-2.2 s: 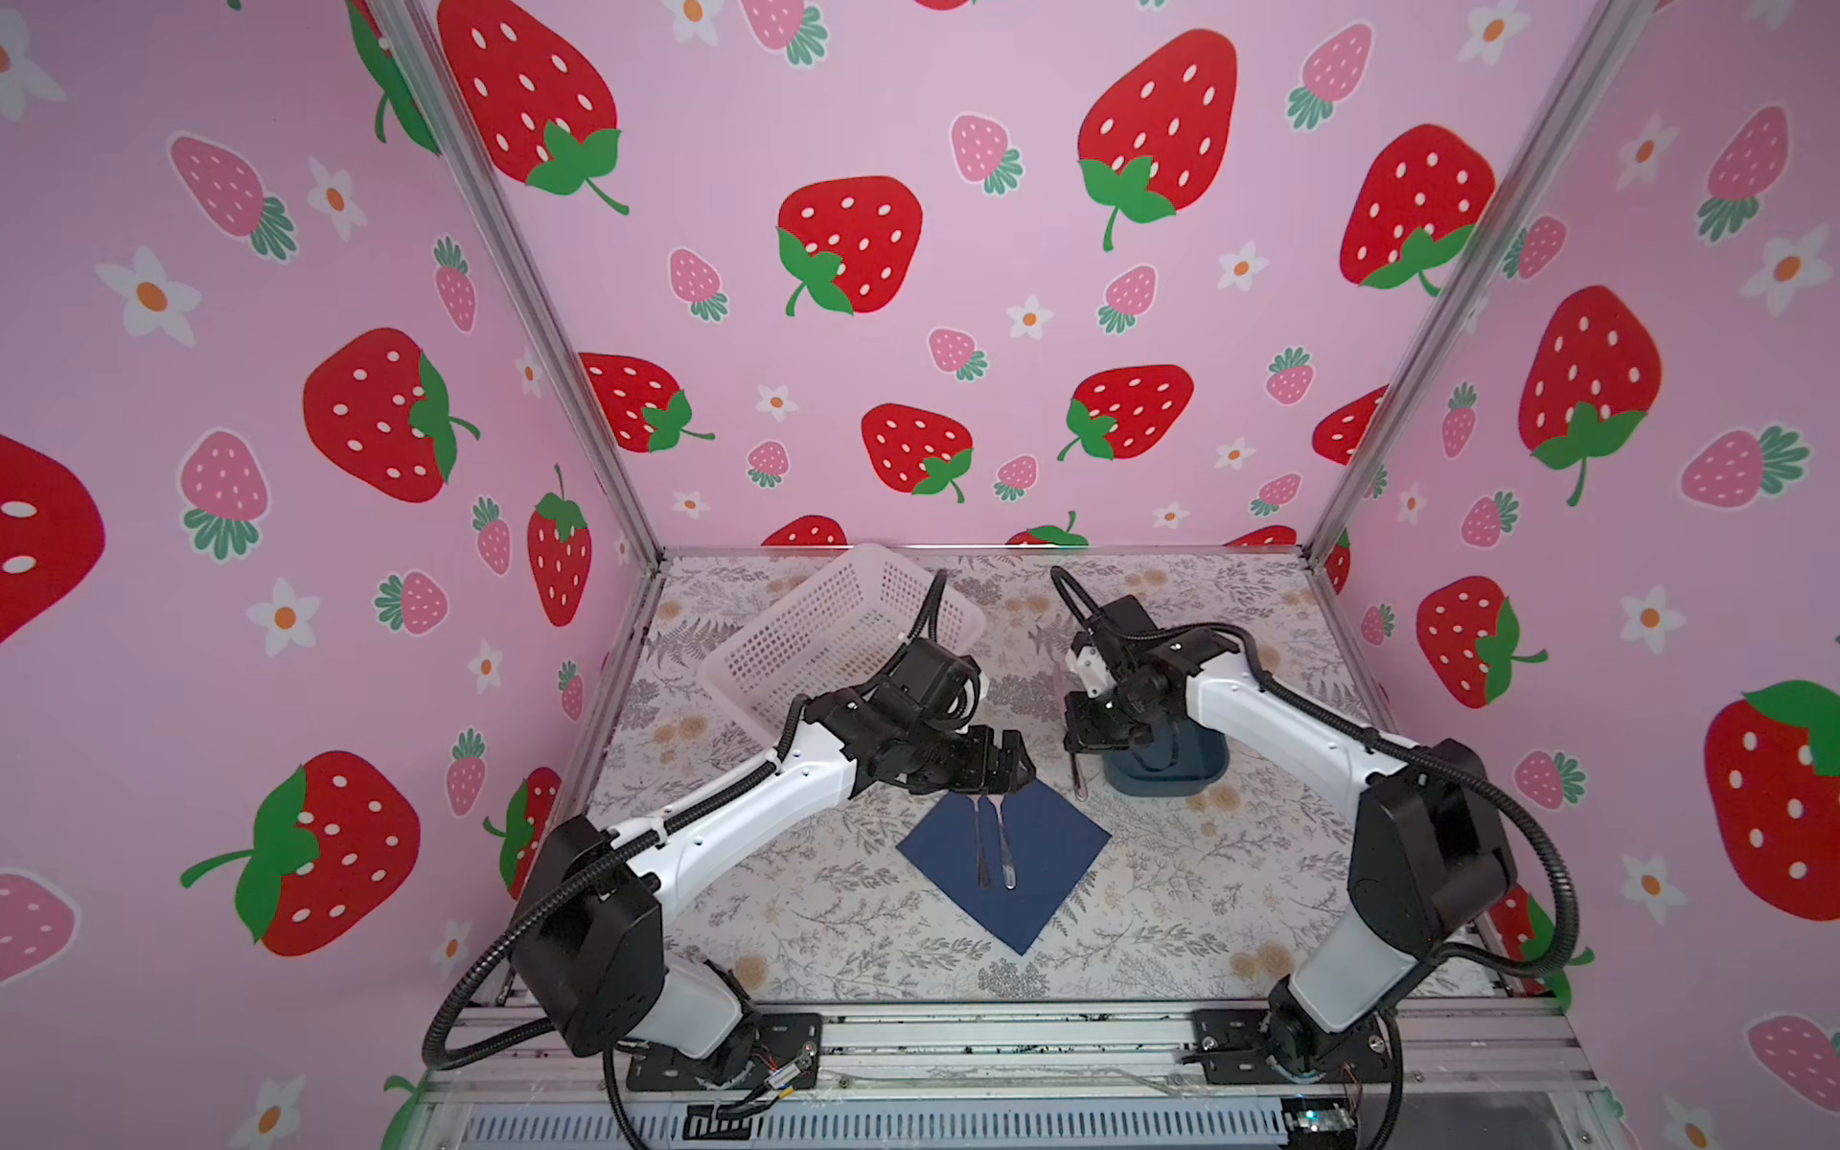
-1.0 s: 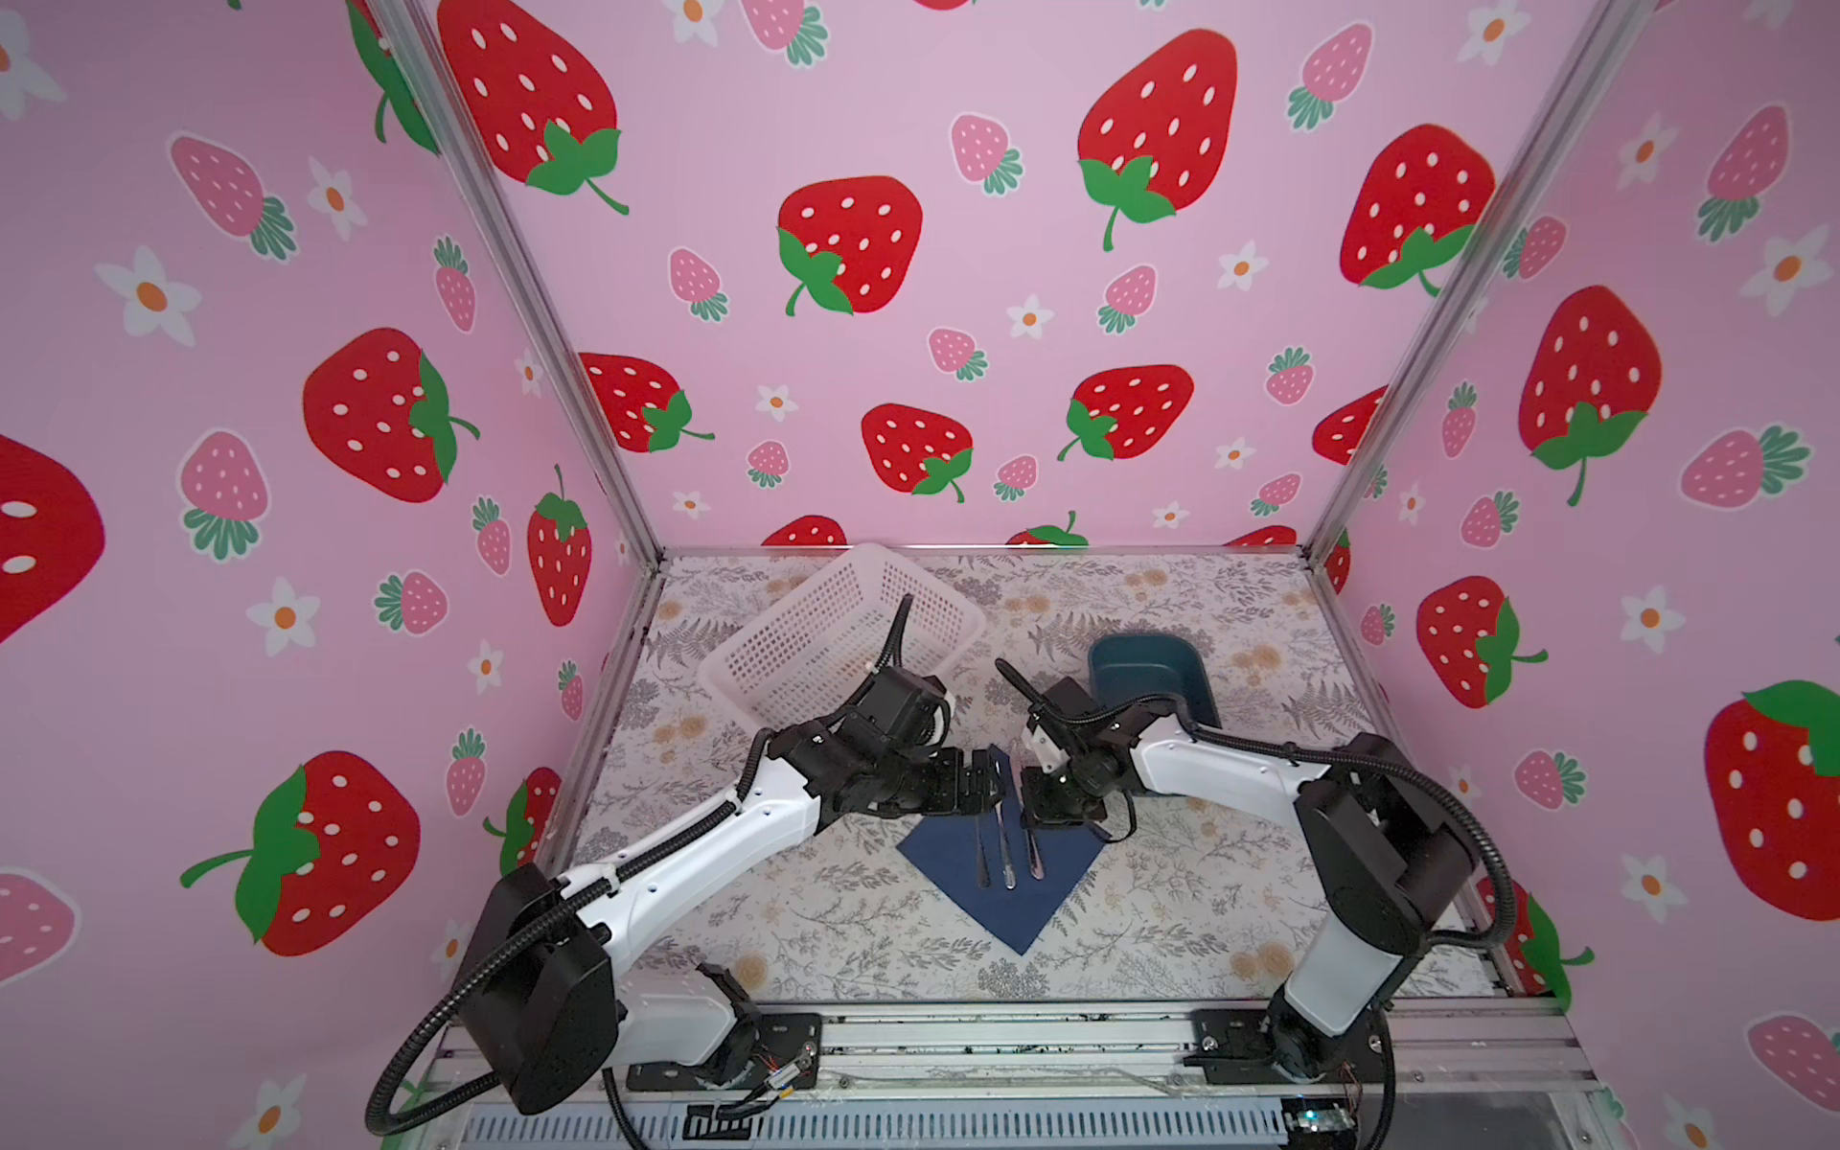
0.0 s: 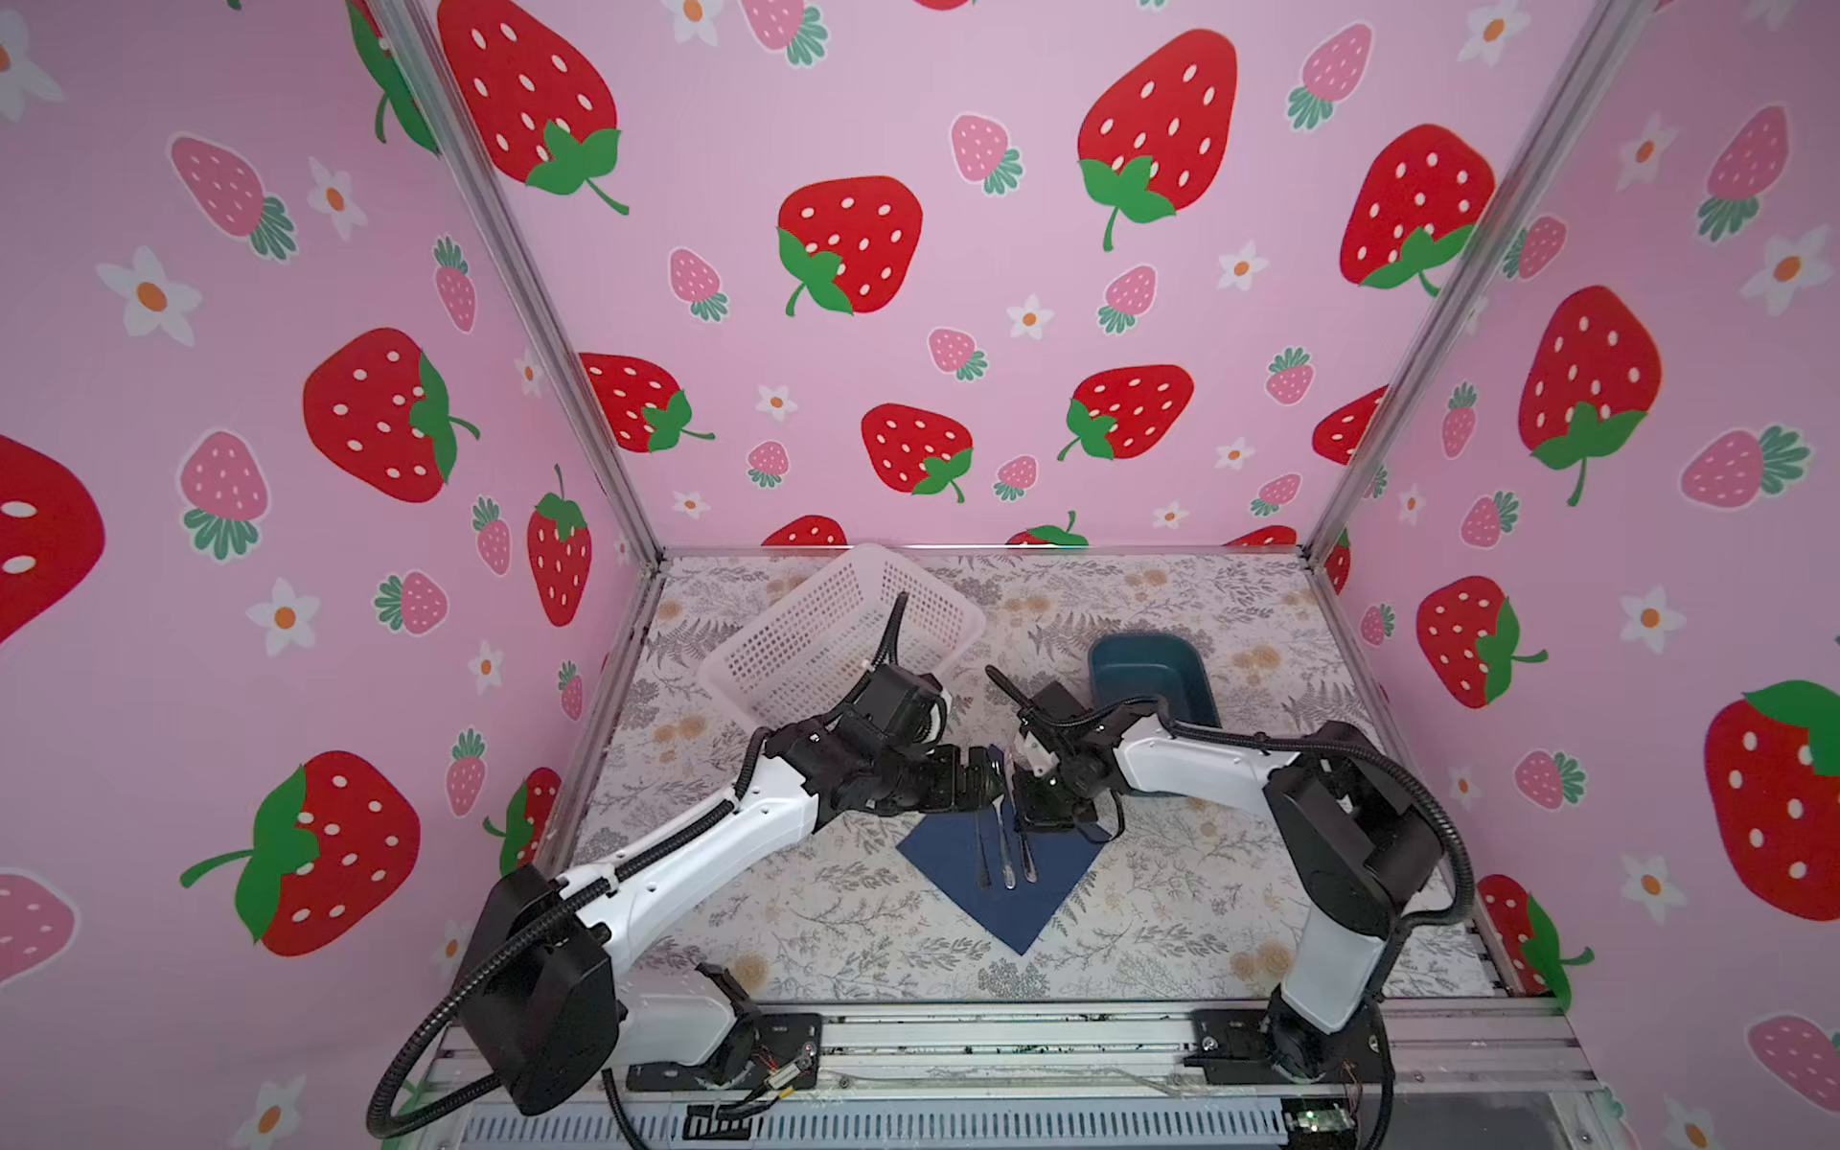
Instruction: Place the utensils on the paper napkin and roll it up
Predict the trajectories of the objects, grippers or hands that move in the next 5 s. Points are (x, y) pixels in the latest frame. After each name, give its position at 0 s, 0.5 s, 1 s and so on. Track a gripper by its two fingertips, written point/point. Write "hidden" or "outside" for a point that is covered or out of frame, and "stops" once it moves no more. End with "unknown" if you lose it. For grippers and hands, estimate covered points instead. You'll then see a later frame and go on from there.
left gripper: (998, 796)/(1003, 779) (998, 796)/(1003, 779) (998, 796)/(1003, 779) (998, 796)/(1003, 779) (998, 796)/(1003, 779) (982, 791)/(987, 773) (967, 785)/(971, 768) (952, 779)/(955, 762) stops

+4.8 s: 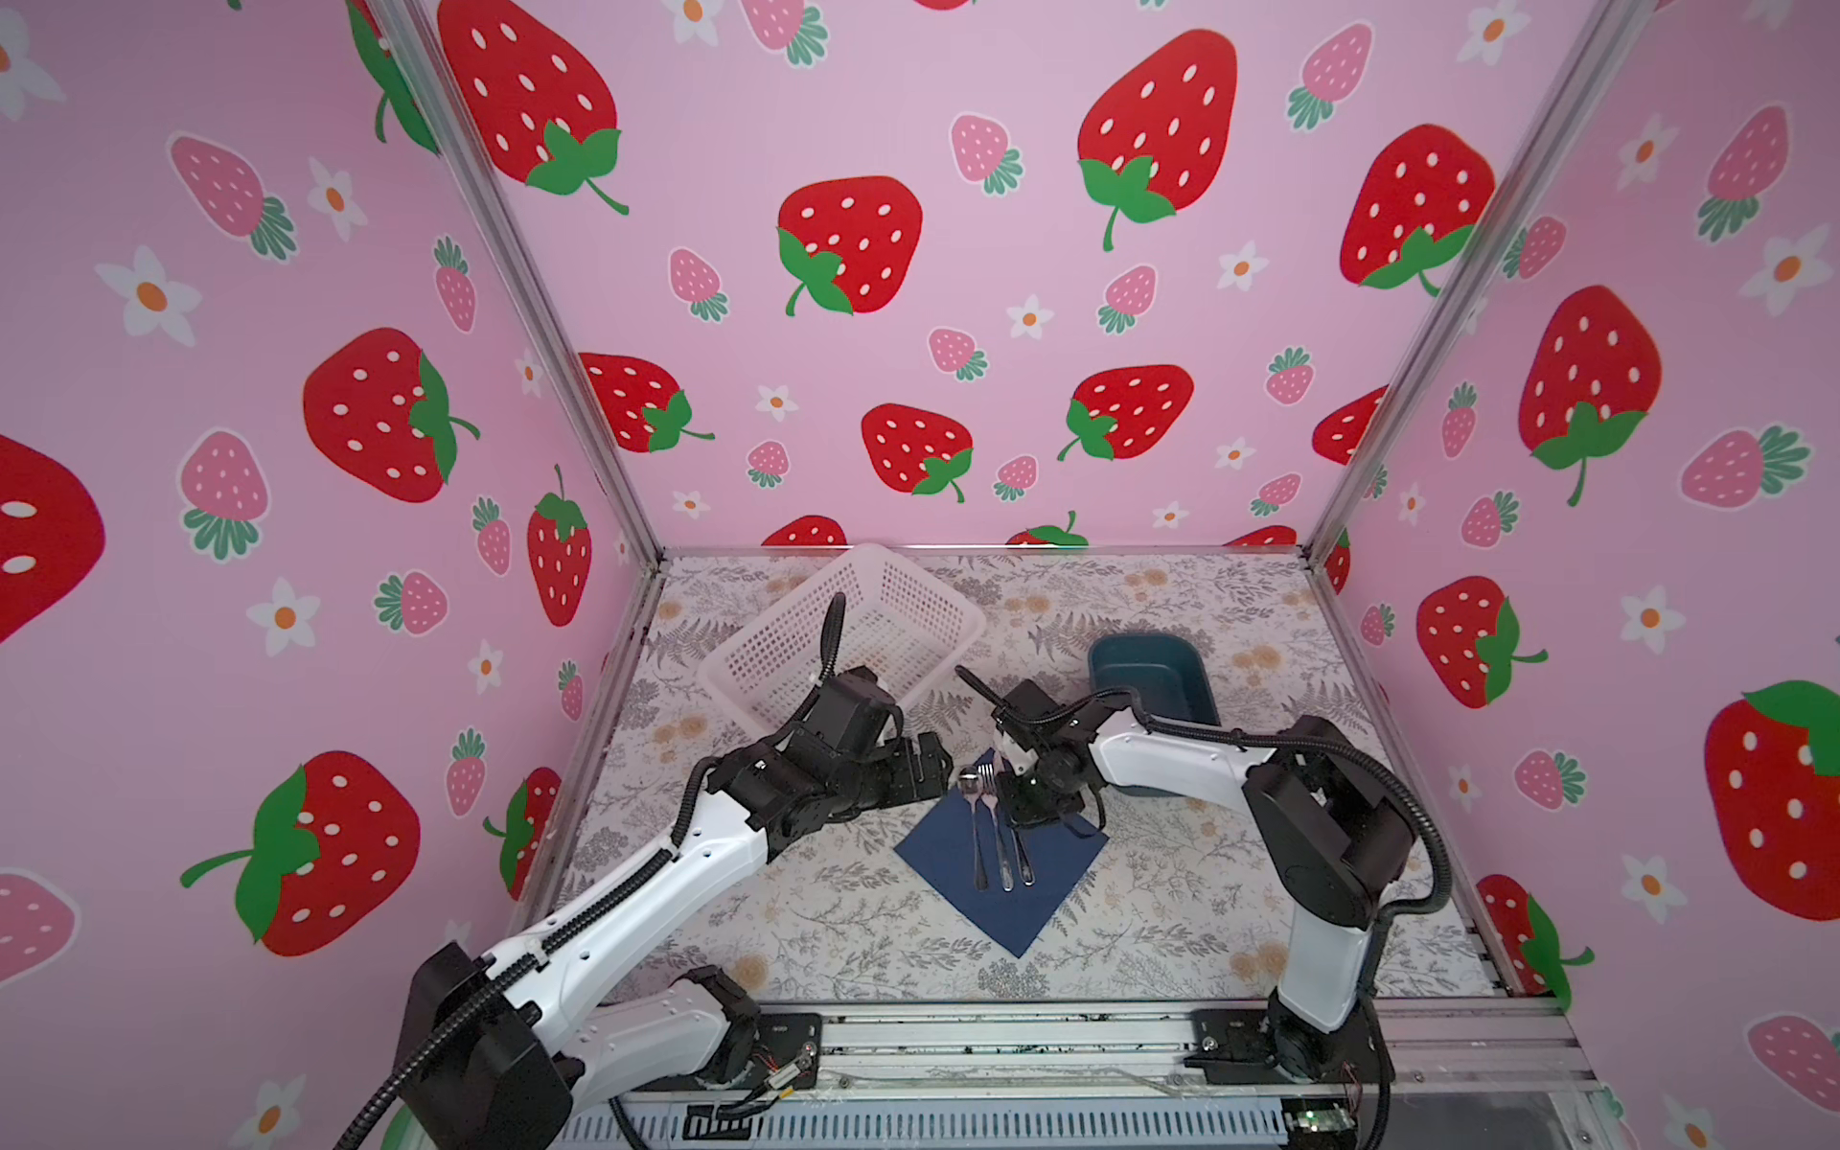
left gripper: (949, 779)/(955, 762) (949, 780)/(955, 763) (951, 786)/(957, 770) (958, 802)/(966, 789) (968, 807)/(977, 796) stops

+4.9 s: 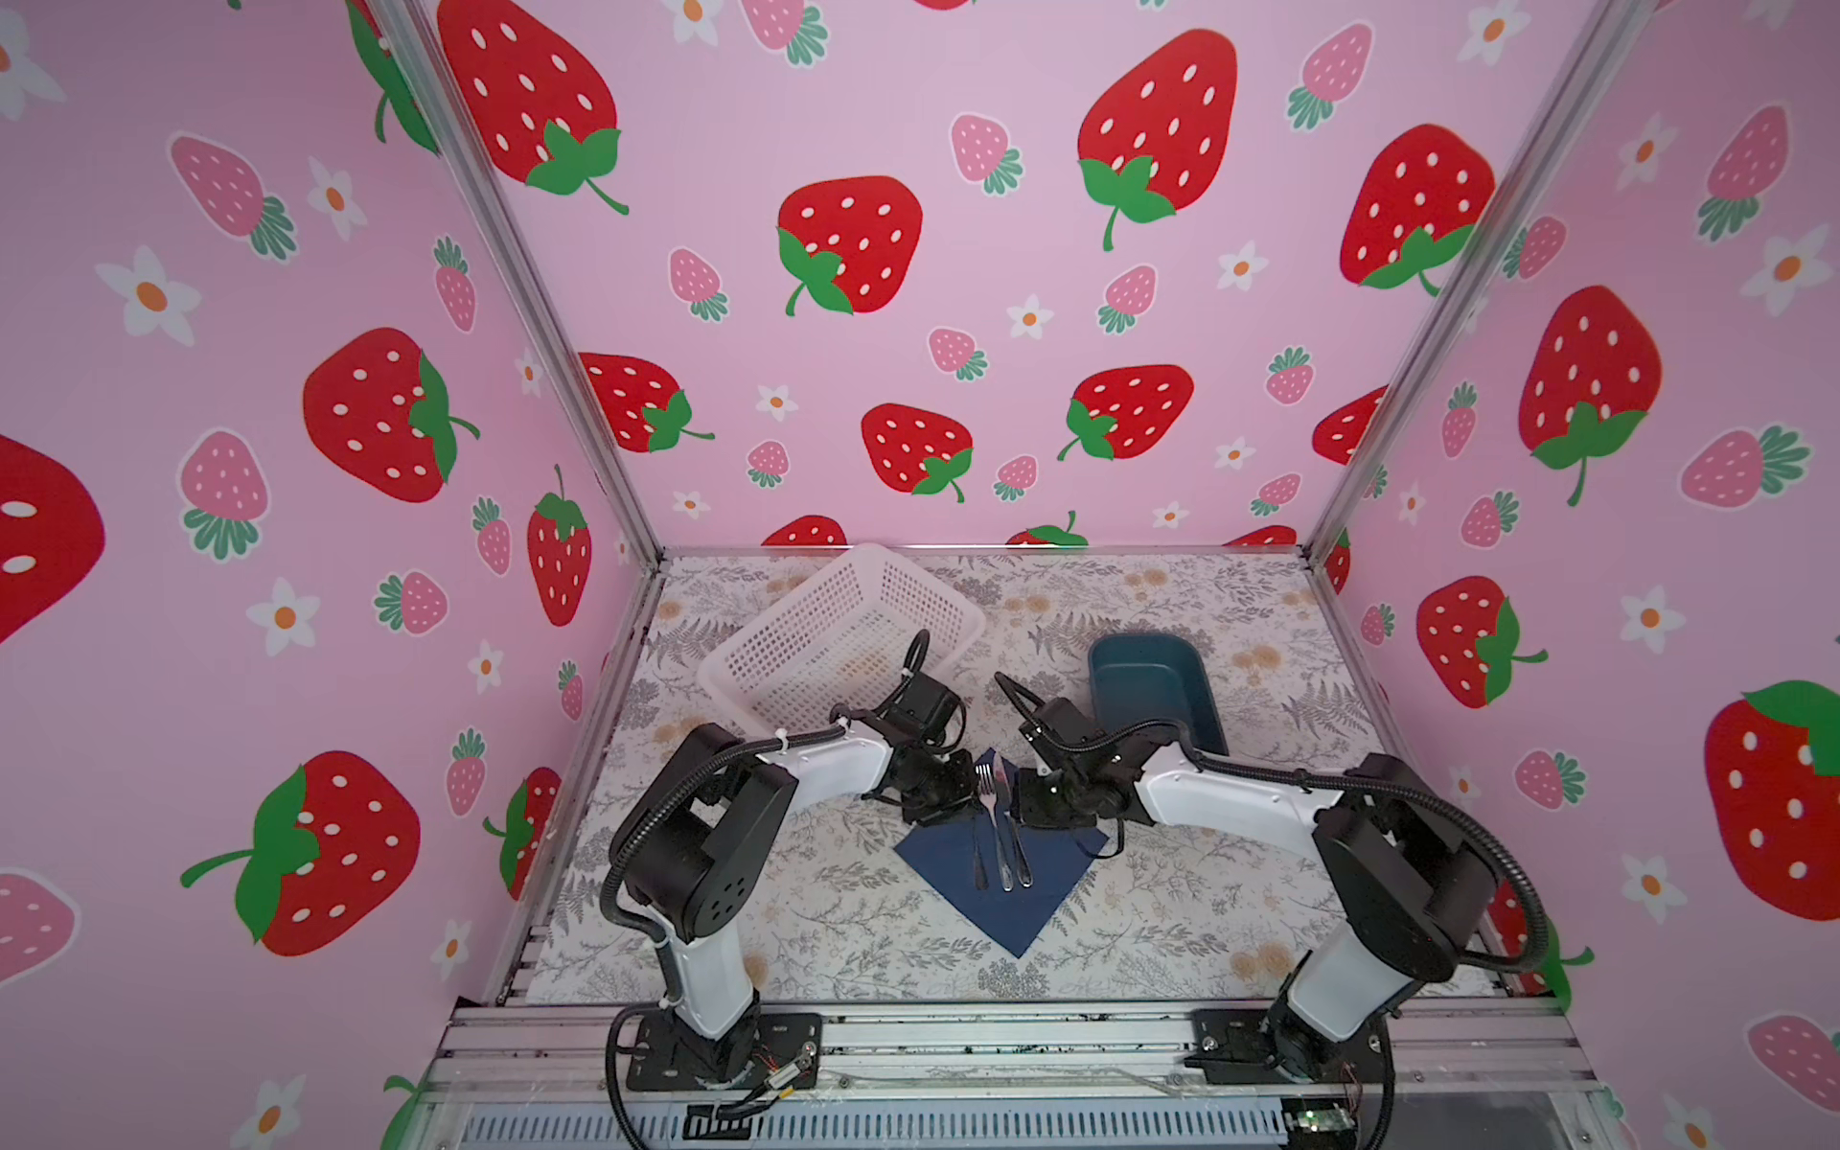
left gripper: (969, 811)/(977, 799) (972, 808)/(980, 796) (967, 805)/(978, 794) (946, 834)/(952, 819) (943, 851)/(949, 840) (947, 860)/(953, 848) (957, 875)/(963, 863) (972, 877)/(978, 866) (990, 870)/(997, 859) (1006, 865)/(1015, 854) (1002, 863)/(1013, 852)
right gripper: (1012, 816)/(1021, 825) (1029, 805)/(1038, 816) (1044, 810)/(1053, 822) (1029, 903)/(1038, 911) (1017, 933)/(1025, 942) (1009, 923)/(1018, 932) (1001, 895)/(1010, 903) (1004, 862)/(1011, 871) stops

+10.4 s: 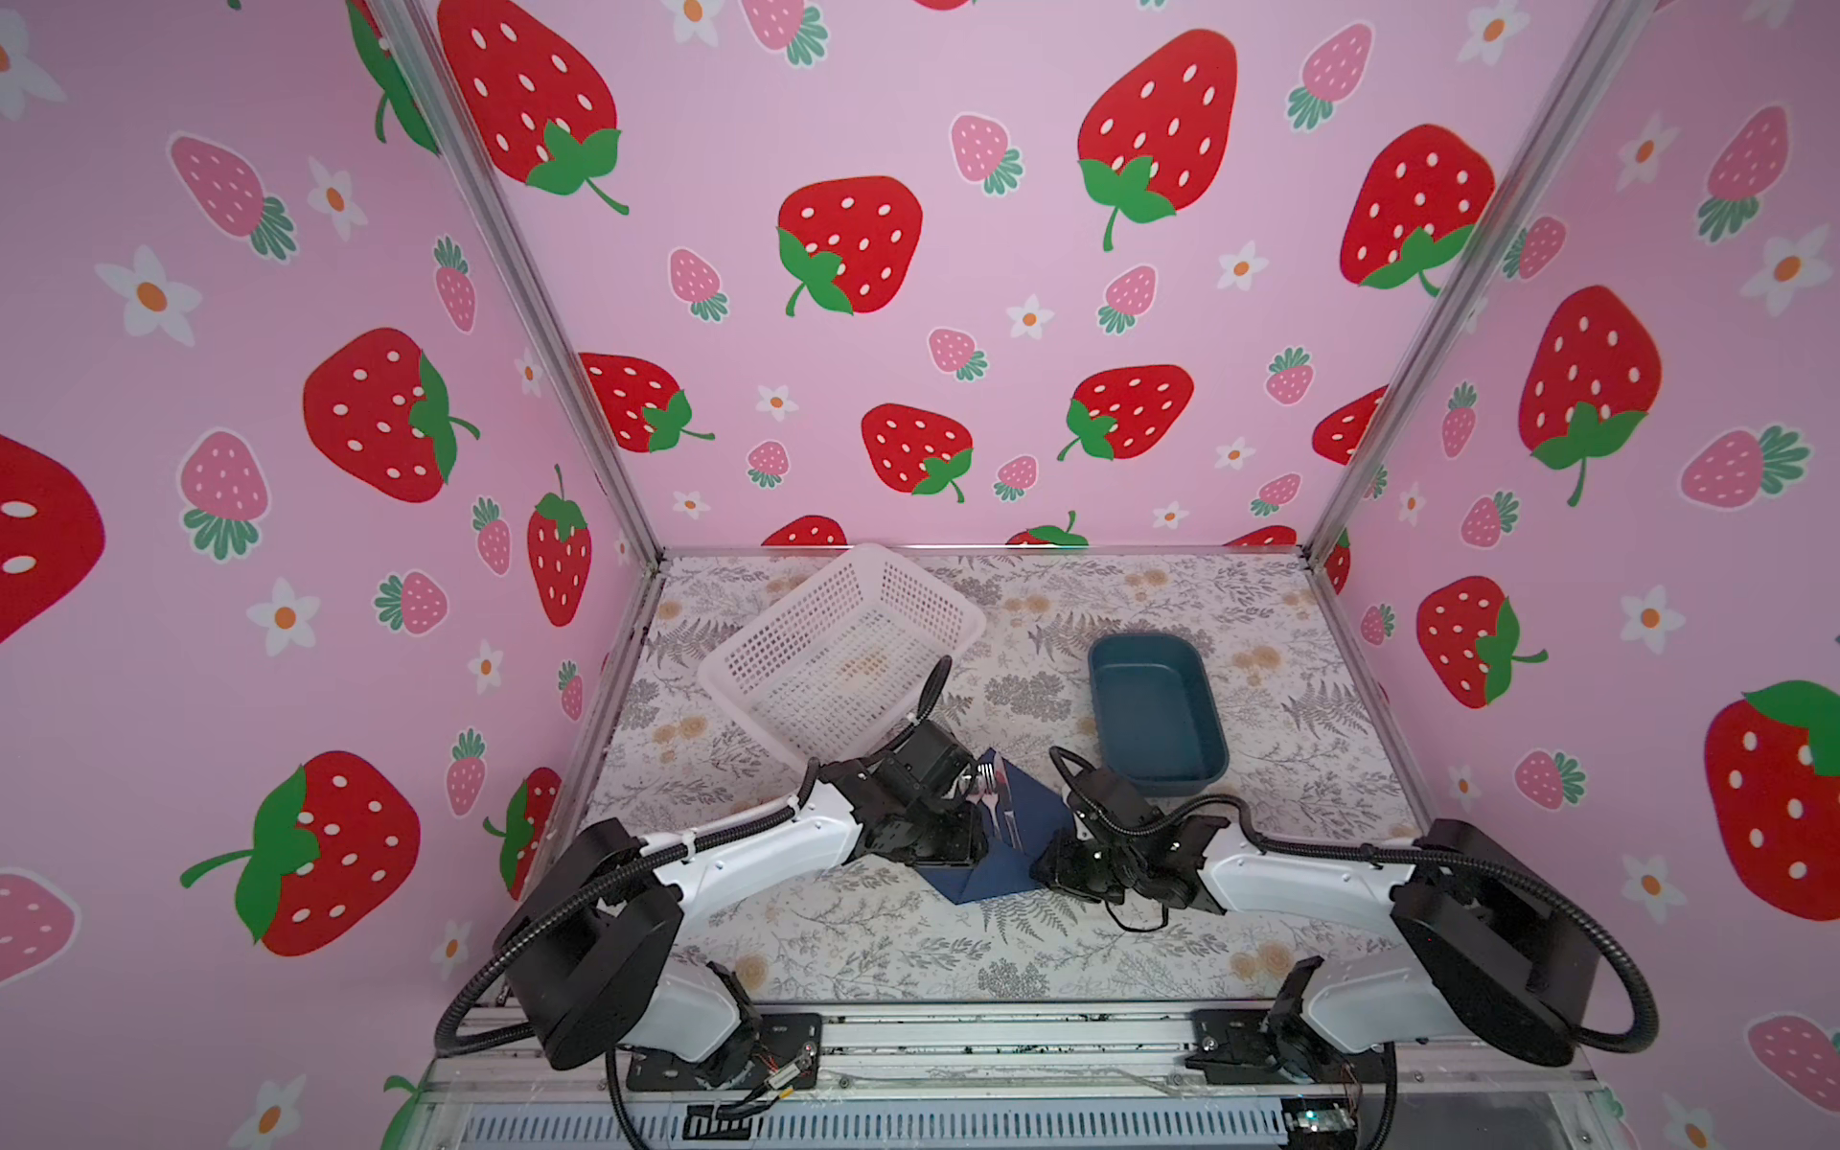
left gripper: (977, 860)/(989, 848) (991, 862)/(1001, 852) (994, 854)/(1005, 845) (993, 847)/(1004, 838) (994, 846)/(1005, 838) (992, 848)/(1003, 839) (989, 847)/(1001, 838) (979, 854)/(991, 842) (958, 899)/(970, 888) (955, 899)/(966, 889) (967, 887)/(978, 876)

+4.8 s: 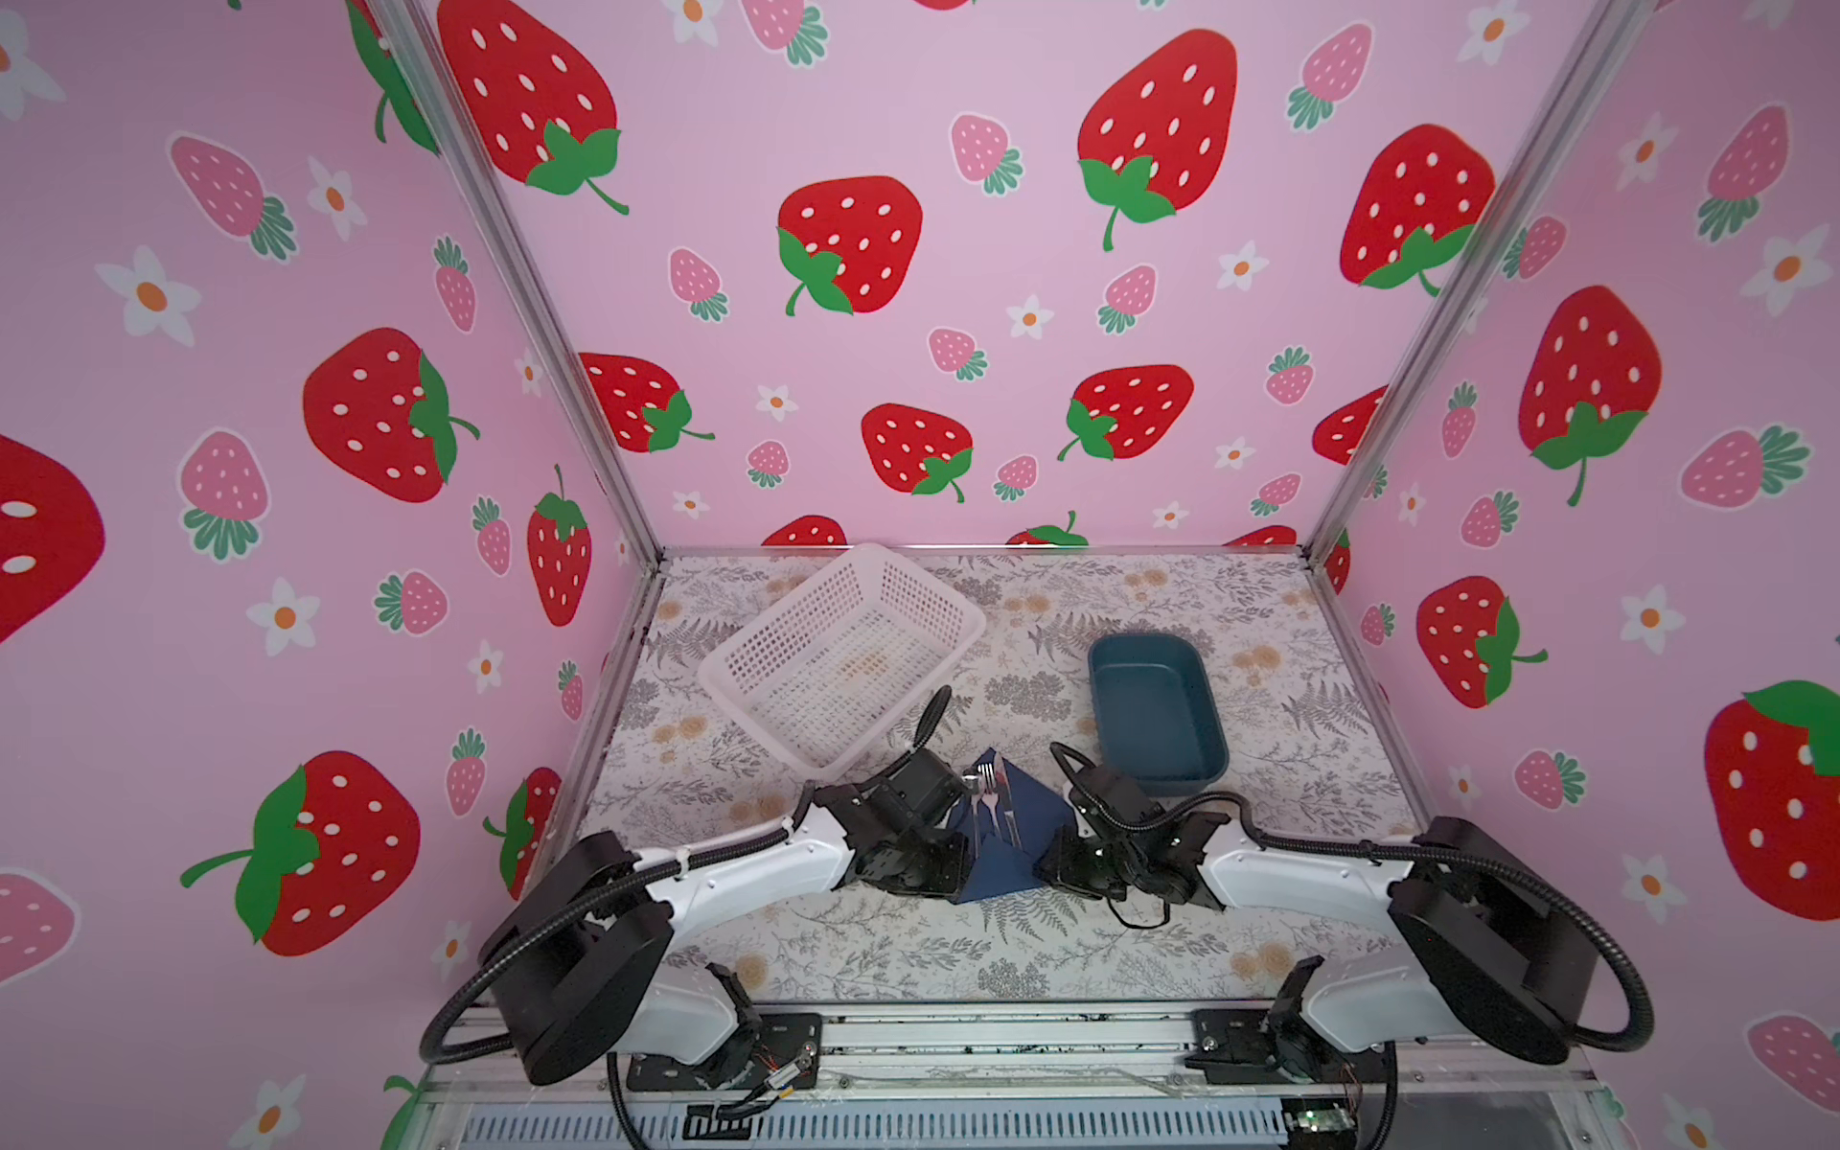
left gripper: (955, 891)/(966, 880) (990, 879)/(1002, 868) (1014, 875)/(1025, 865) stops
right gripper: (1032, 868)/(1038, 877) (1032, 868)/(1038, 877) (1032, 868)/(1038, 877) (1036, 861)/(1042, 871) (1058, 834)/(1064, 845) (1087, 834)/(1093, 845) (1081, 830)/(1086, 841) (1107, 788)/(1113, 800) (1117, 782)/(1123, 793) (1100, 816)/(1108, 825) (1087, 842)/(1095, 851)

